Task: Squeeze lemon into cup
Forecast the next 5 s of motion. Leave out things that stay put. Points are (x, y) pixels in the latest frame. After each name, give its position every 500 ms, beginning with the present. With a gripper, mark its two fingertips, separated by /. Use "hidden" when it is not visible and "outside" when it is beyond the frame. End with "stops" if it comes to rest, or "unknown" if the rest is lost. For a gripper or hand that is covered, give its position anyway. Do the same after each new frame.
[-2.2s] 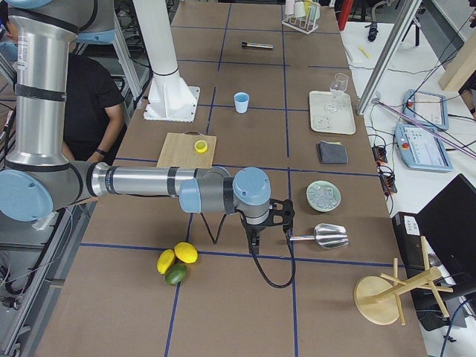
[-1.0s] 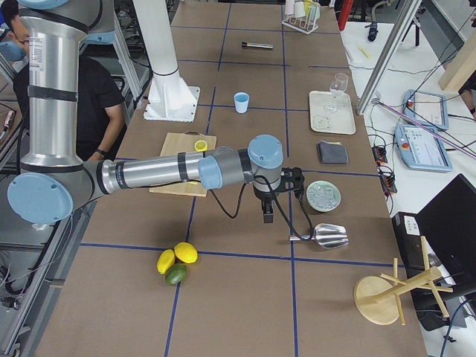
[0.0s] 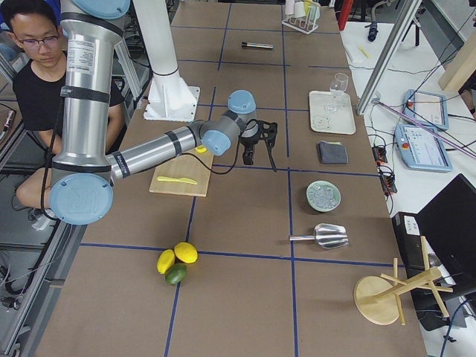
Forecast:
robot's right gripper: (254, 144)/(250, 163) (238, 140)/(234, 158) (219, 135)/(216, 150) (207, 133)/(204, 147) (204, 136)/(201, 150) (202, 139)/(199, 153) (201, 140)/(198, 154) (201, 142)/(199, 154) (201, 143)/(199, 153) stops

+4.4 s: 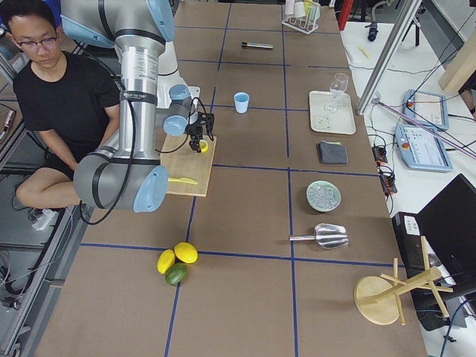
lemon slice: (203, 146) (203, 143) (203, 139) (209, 132) (214, 126) (224, 112) (241, 91) (245, 86) (245, 87) hidden hidden
robot's right gripper: (202, 143)/(199, 152) (202, 142)/(200, 151) (201, 138)/(200, 145) (200, 134)/(199, 141) (206, 129)/(204, 136) (222, 111)/(220, 118) (239, 89)/(237, 95) (243, 85)/(241, 91) (243, 86)/(240, 92) (243, 83)/(239, 94) (247, 86)/(243, 97)

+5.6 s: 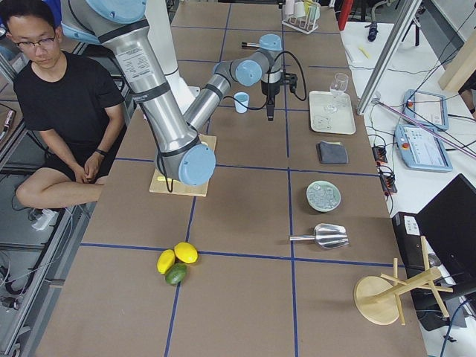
robot's left gripper: (281, 2)/(279, 9) (276, 3)/(274, 10) (269, 26)/(268, 31) (267, 34)/(266, 40) (264, 40)/(263, 46) (263, 40)/(262, 46) (263, 41)/(262, 48) stops
robot's right gripper: (271, 107)/(270, 121) (284, 135)/(287, 152) (285, 166)/(289, 188) (283, 175)/(287, 198) stops

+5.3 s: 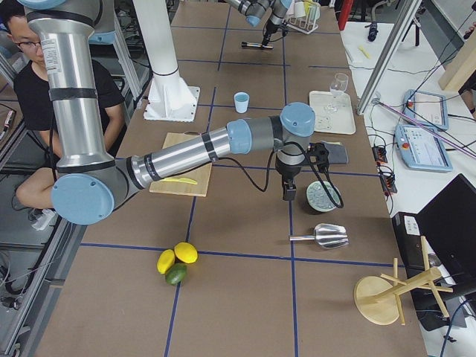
metal muddler with black tip: (257, 45) (266, 38) (275, 31) (283, 24) (273, 38) (262, 53) (252, 67) (249, 74) (247, 80) (247, 79) (248, 75)
robot's left gripper: (261, 46)/(261, 50) (262, 46)/(262, 48) (274, 29)/(272, 32) (289, 23)/(287, 25) (283, 32)/(281, 34) (266, 47)/(263, 48) (257, 64)/(254, 65) (252, 70)/(249, 72) (251, 76)/(248, 78) (251, 82)/(249, 84) (251, 82)/(249, 84)

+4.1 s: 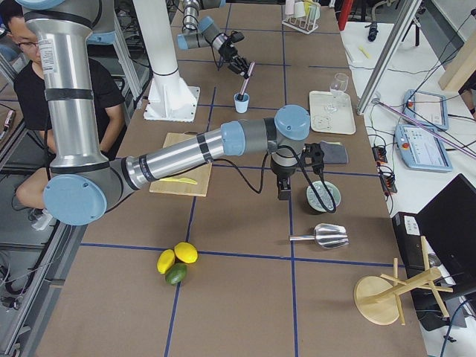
metal muddler with black tip: (246, 82) (247, 78) (248, 74) (251, 67) (260, 51) (269, 35) (275, 23) (272, 25) (267, 29) (262, 38) (262, 41)
robot's left gripper: (251, 78)/(248, 79) (251, 83)/(249, 85) (251, 80)/(248, 82) (259, 61)/(256, 63) (274, 48)/(271, 50) (278, 30)/(276, 31) (280, 21)/(278, 23) (276, 22)/(275, 24) (272, 28)/(272, 31) (266, 40)/(266, 42) (265, 42)/(265, 45)
robot's right gripper: (278, 172)/(281, 197) (278, 173)/(281, 197) (279, 173)/(281, 197) (275, 181)/(277, 205) (264, 208)/(266, 232) (256, 215)/(258, 241) (261, 221)/(263, 247) (263, 224)/(265, 249) (264, 222)/(266, 248) stops

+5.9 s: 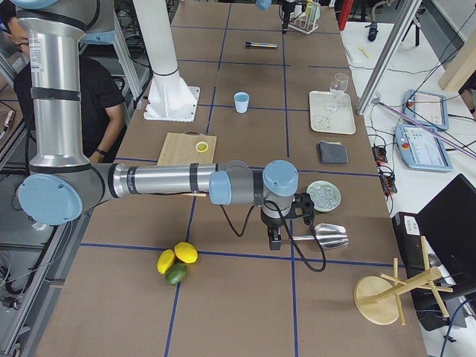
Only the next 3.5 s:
robot's left gripper: (283, 28)/(282, 35) (289, 2)/(287, 9) outside outside stops
robot's right gripper: (269, 219)/(273, 245) (267, 224)/(270, 250) (267, 225)/(269, 251) (268, 225)/(268, 251) stops

